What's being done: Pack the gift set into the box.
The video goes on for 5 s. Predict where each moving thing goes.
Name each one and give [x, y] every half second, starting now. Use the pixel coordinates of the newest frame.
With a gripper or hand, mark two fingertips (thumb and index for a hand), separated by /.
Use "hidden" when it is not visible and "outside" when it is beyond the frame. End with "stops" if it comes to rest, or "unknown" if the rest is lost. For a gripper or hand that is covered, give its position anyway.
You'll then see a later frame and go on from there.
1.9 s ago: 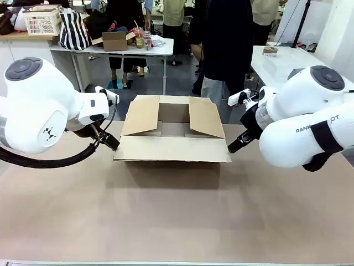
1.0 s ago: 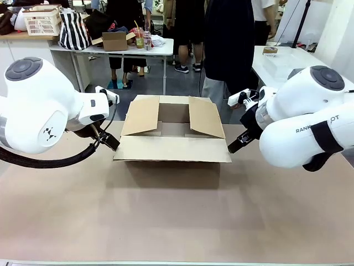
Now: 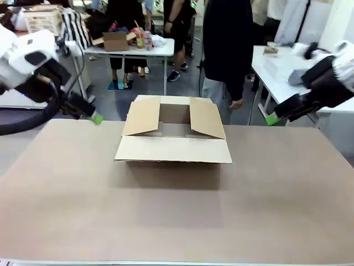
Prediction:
hand on the left: [229, 107]/[234, 110] [228, 106]/[232, 109] [227, 106]/[232, 108] [239, 101]/[244, 104] [270, 90]/[273, 94] [300, 79]/[302, 83] outside outside [319, 39]/[322, 43] [285, 57]/[283, 63] [285, 58]/[282, 63]
robot's left gripper: [98, 121]/[79, 115] [100, 127]/[81, 121] [96, 91]/[92, 103] [77, 67]/[89, 90] [83, 73]/[88, 94] [137, 75]/[115, 88] [167, 105]/[141, 103] [172, 120]/[149, 112] [170, 117]/[148, 108] [159, 122]/[138, 110] [154, 117]/[133, 104]
robot's right gripper: [288, 118]/[267, 119] [284, 121]/[264, 122] [278, 106]/[273, 81] [279, 94]/[285, 58] [278, 96]/[282, 62] stops

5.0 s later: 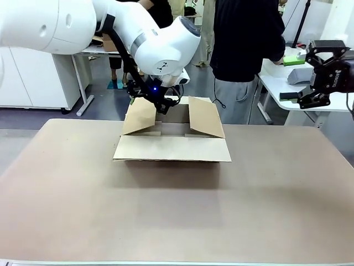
hand on the left: [285, 58]/[282, 63] [294, 54]/[295, 58] [283, 57]/[282, 63] [278, 60]/[276, 65] [283, 59]/[279, 65] [285, 58]/[282, 64] [287, 56]/[284, 64] outside outside outside outside
hand on the right: outside outside outside outside [285, 49]/[289, 50] [283, 47]/[288, 48] [281, 46]/[286, 46] [300, 60]/[305, 61] [330, 75]/[337, 77] [335, 73]/[342, 75] outside
robot's left gripper: [154, 117]/[133, 104] [144, 104]/[123, 90] [128, 96]/[105, 83] [121, 96]/[96, 89] [115, 99]/[89, 100] [109, 101]/[85, 110] stops
robot's right gripper: [279, 97]/[283, 63] [279, 97]/[283, 63] [279, 97]/[283, 63] [279, 97]/[283, 63] [280, 97]/[283, 63] [280, 97]/[283, 63] [280, 97]/[283, 63] [251, 103]/[246, 73] [210, 108]/[192, 91] [210, 108]/[192, 91] [209, 109]/[190, 95]

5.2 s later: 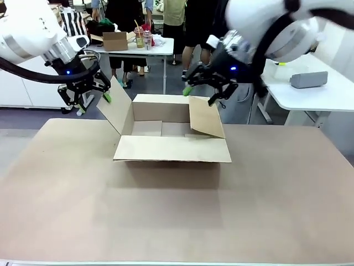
gray CAMPUS pencil case: [309, 80] [309, 80] [309, 80] [309, 80] [309, 80] [318, 64] hidden hidden hidden hidden hidden
robot's right gripper: [209, 106]/[186, 95] [214, 104]/[187, 104] [198, 102]/[173, 107] [206, 110]/[184, 119] [219, 103]/[197, 112] [233, 98]/[209, 105] [245, 103]/[219, 104] [262, 111]/[236, 109] [263, 115]/[237, 111] stops

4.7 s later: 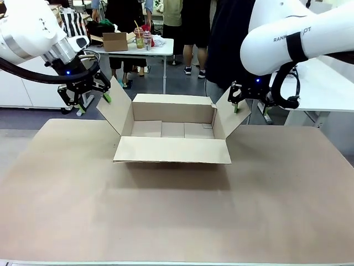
white plastic gift basket: [281, 65] [281, 65] [281, 65] hidden hidden hidden hidden [232, 73] [198, 79] [176, 99] [174, 124]
gray CAMPUS pencil case: hidden hidden hidden hidden hidden hidden hidden [230, 67] [195, 69] [174, 89] [173, 117]
hand on the left: outside outside outside outside outside outside outside [212, 69]/[210, 75] [168, 71]/[163, 76] [140, 89]/[133, 94] [138, 116]/[131, 121]
hand on the right: outside outside outside outside outside outside outside outside outside [212, 85]/[219, 91] [205, 107]/[215, 117]

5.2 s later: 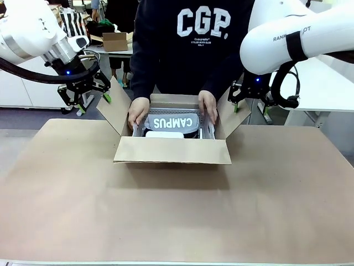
hand on the right: [202, 114]/[213, 123] [202, 109]/[212, 121] outside outside outside outside [232, 118]/[231, 124] [227, 118]/[225, 123] [227, 118]/[225, 123] [228, 118]/[226, 123] [225, 110]/[226, 117]
robot's left gripper: [109, 102]/[86, 111] [109, 102]/[86, 111] [109, 102]/[86, 111] [109, 102]/[86, 111] [109, 102]/[86, 111] [109, 102]/[86, 111] [111, 90]/[90, 103] [78, 29]/[82, 63] [76, 56]/[79, 88] [67, 47]/[75, 81] [67, 48]/[75, 82]
robot's right gripper: [263, 114]/[237, 111] [263, 114]/[237, 111] [263, 114]/[237, 111] [263, 114]/[237, 111] [263, 114]/[237, 111] [263, 114]/[237, 111] [256, 103]/[231, 95] [263, 73]/[254, 49] [270, 94]/[272, 67] [268, 85]/[270, 57] [269, 86]/[271, 57]

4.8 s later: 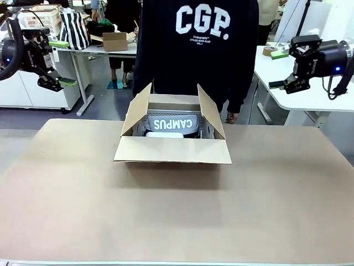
brown cardboard box: [173, 130] [173, 130] [173, 129] [173, 130] [173, 132] [173, 132] [173, 132] [173, 132] [175, 134] [180, 140] [175, 150]
hand on the left: outside [124, 103]/[116, 108] [134, 106]/[124, 112] [140, 106]/[128, 112] [145, 111]/[125, 118] [123, 112]/[127, 124] [147, 115]/[139, 130] [157, 120]/[140, 136] [158, 121]/[139, 136] [163, 105]/[150, 112] [163, 108]/[156, 115]
hand on the right: [228, 118]/[227, 123] [219, 99]/[224, 107] [213, 104]/[212, 109] [206, 106]/[205, 112] [191, 103]/[195, 113] [185, 102]/[191, 114] [185, 102]/[191, 114] [186, 107]/[194, 115] [191, 115]/[201, 121] [201, 117]/[210, 125] [194, 114]/[201, 119]

